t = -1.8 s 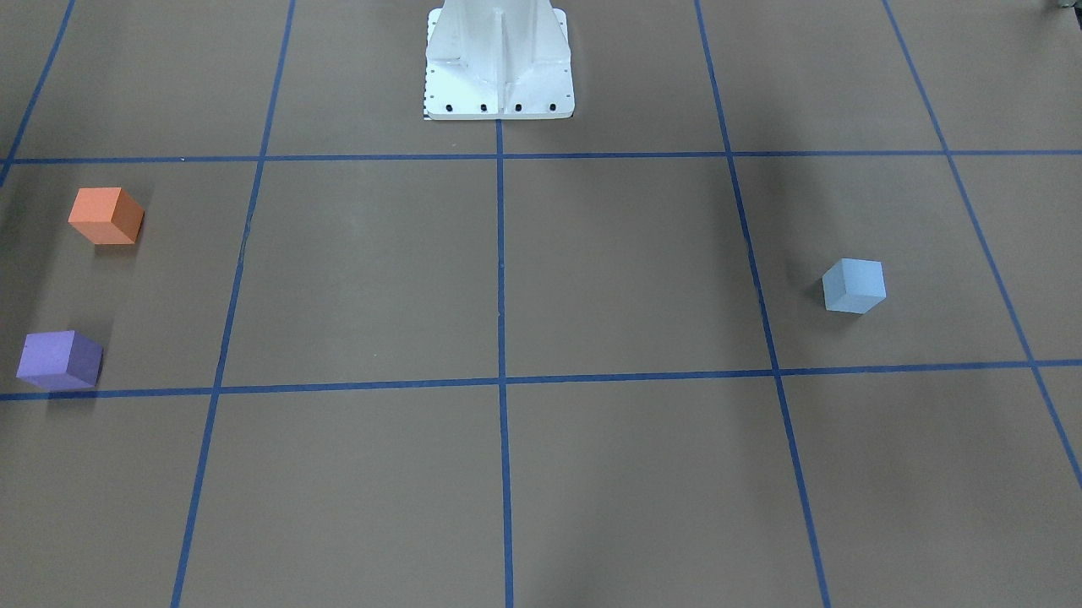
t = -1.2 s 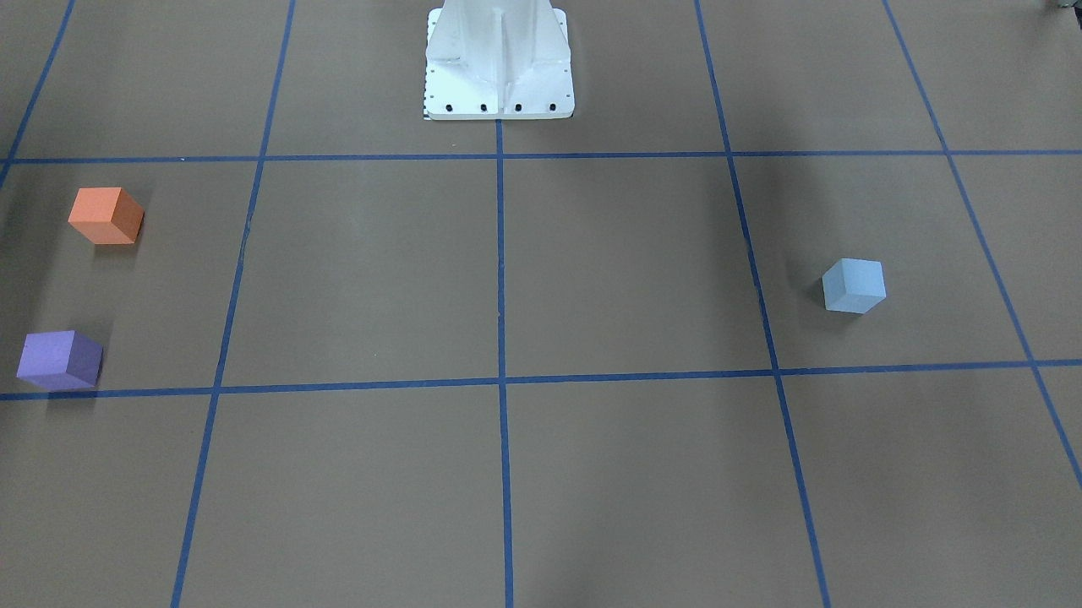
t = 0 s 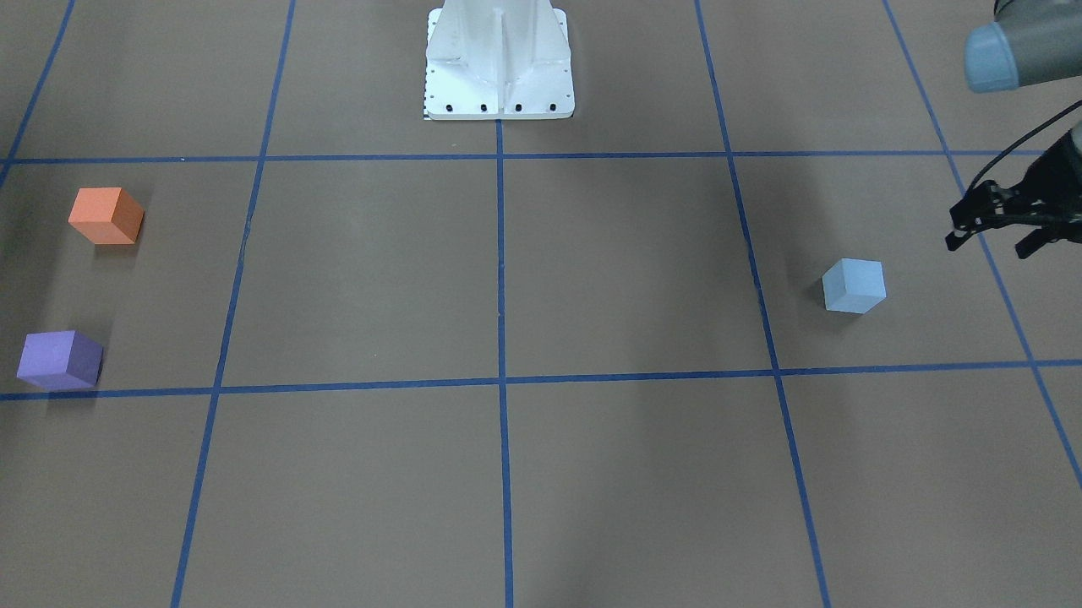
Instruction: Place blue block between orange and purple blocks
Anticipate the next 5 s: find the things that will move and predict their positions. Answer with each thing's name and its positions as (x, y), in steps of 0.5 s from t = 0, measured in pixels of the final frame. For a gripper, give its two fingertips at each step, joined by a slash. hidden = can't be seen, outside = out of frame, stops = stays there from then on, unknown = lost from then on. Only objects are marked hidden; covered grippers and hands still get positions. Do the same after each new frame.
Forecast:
light blue block: (854, 285) (854, 285) (853, 286) (852, 286) (850, 287) (823, 290) (726, 291) (616, 291) (521, 291) hidden hidden
robot's left gripper: (1015, 256)/(949, 248) (915, 258)/(856, 257) (886, 266)/(829, 265) (885, 279)/(828, 276) (872, 290)/(823, 286) (845, 288)/(809, 286) (733, 290)/(695, 295) (575, 282)/(538, 287) (533, 282)/(498, 285) (517, 287)/(482, 286) (534, 292)/(475, 288)
robot's right gripper: outside outside outside outside outside outside outside outside outside outside (34, 198)/outside

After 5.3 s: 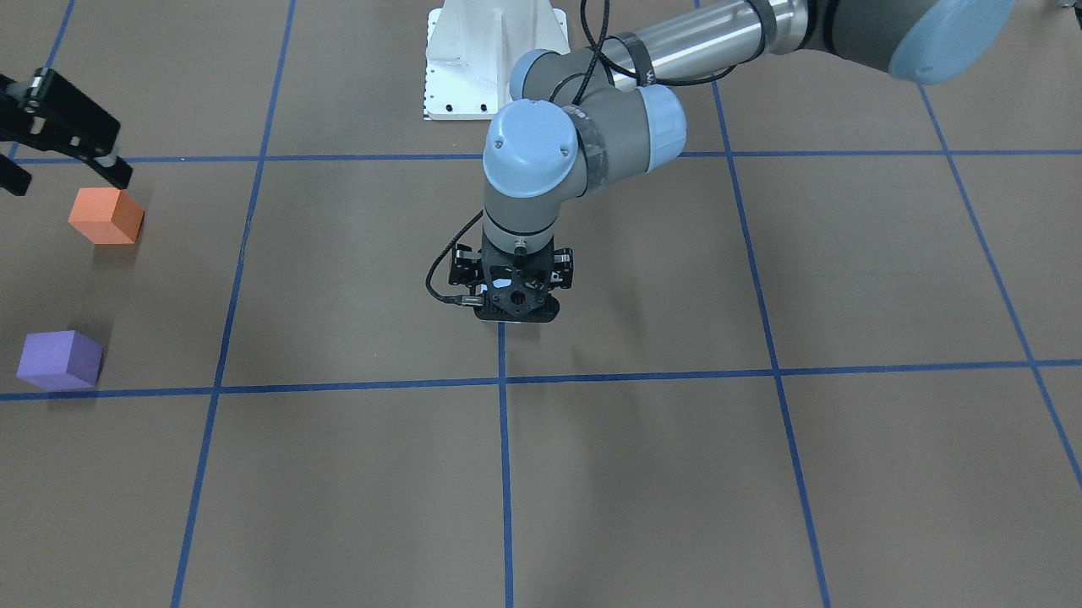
light blue block: hidden hidden (502, 296) (502, 296) (502, 296) (502, 296) (502, 296) (444, 269) (366, 233) (220, 229) (145, 244)
robot's left gripper: (541, 293)/(478, 289) (642, 292)/(575, 291) (783, 294)/(718, 294) (853, 303)/(786, 303) (868, 307)/(801, 306) (877, 311)/(809, 311) (880, 313)/(811, 313) (879, 312)/(810, 311) (888, 311)/(818, 308) (1025, 295)/(949, 280) outside/(1052, 261)
robot's right gripper: (123, 183)/(29, 190) (323, 172)/(235, 176) (472, 232)/(397, 233) (516, 277)/(451, 277) (521, 283)/(460, 283) (525, 290)/(466, 290) (526, 297)/(472, 298) (515, 287)/(478, 285) (410, 235)/(366, 233) (253, 226)/(204, 230) (126, 243)/(77, 250)

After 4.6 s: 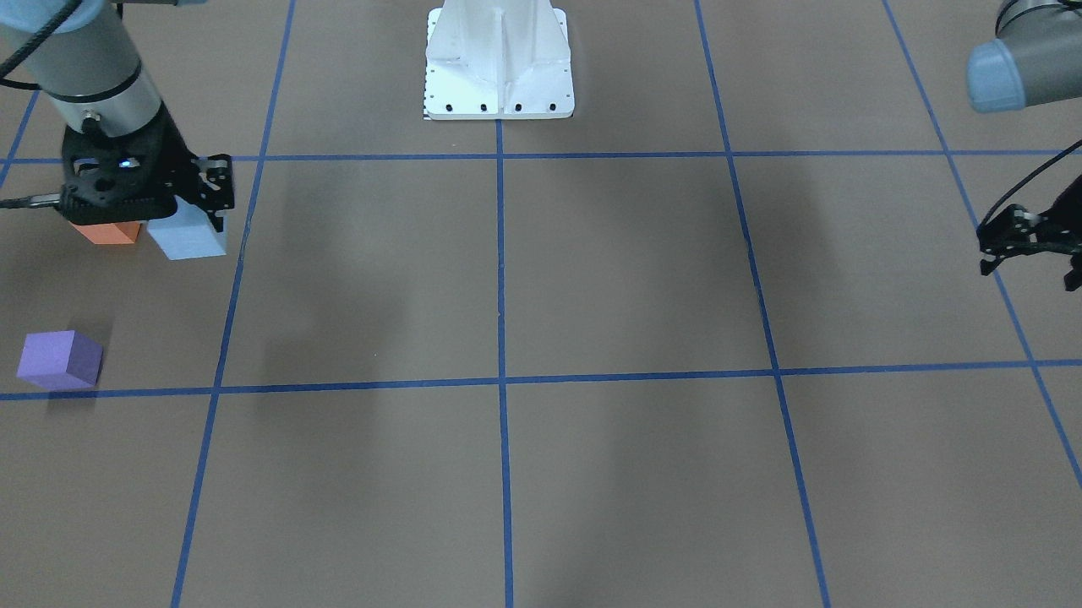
light blue block: (184, 230) (133, 248) (82, 266) (51, 280) (72, 285) (90, 289) stops
robot's left gripper: (1064, 287)/(986, 272) outside/(1058, 261) outside/(1066, 275) outside/(1066, 279) outside/(1067, 284) outside/(1066, 285) outside/(1066, 286) outside/(1066, 286) outside/(1072, 284) outside outside
robot's right gripper: (220, 228)/(170, 233) (106, 250)/(58, 258) (66, 276)/(22, 282) (85, 281)/(43, 285) (113, 285)/(72, 289) (115, 293)/(74, 297) (111, 286)/(52, 291) (79, 277)/(11, 283) outside outside outside

